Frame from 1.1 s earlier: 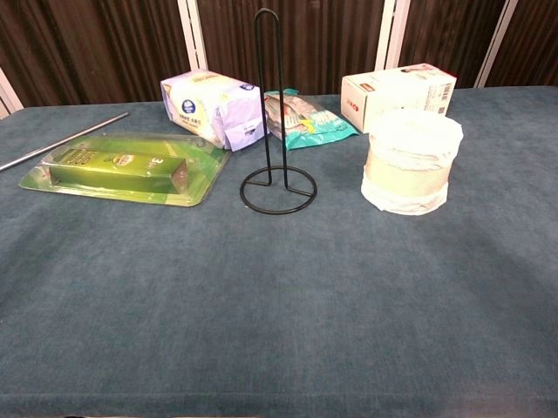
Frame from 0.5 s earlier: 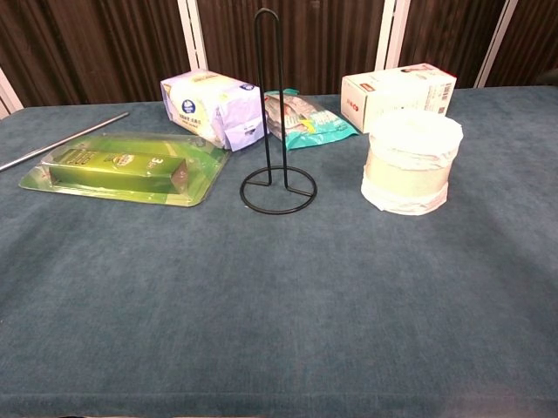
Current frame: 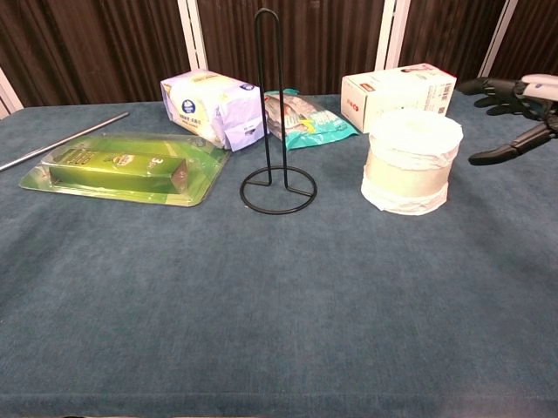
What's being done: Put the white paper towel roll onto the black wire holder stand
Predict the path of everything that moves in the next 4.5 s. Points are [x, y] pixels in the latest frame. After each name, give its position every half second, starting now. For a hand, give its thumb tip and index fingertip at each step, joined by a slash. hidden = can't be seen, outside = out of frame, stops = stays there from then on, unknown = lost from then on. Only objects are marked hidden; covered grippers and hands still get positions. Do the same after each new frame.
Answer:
white paper towel roll: [411, 161] [410, 161] [406, 158] [404, 122] hidden hidden hidden [266, 3] [267, 32] [277, 158]
right robot hand: [470, 160]/[456, 87] [437, 163]/[430, 101] [415, 169]/[408, 108] [410, 131]/[414, 73] outside outside outside outside outside outside

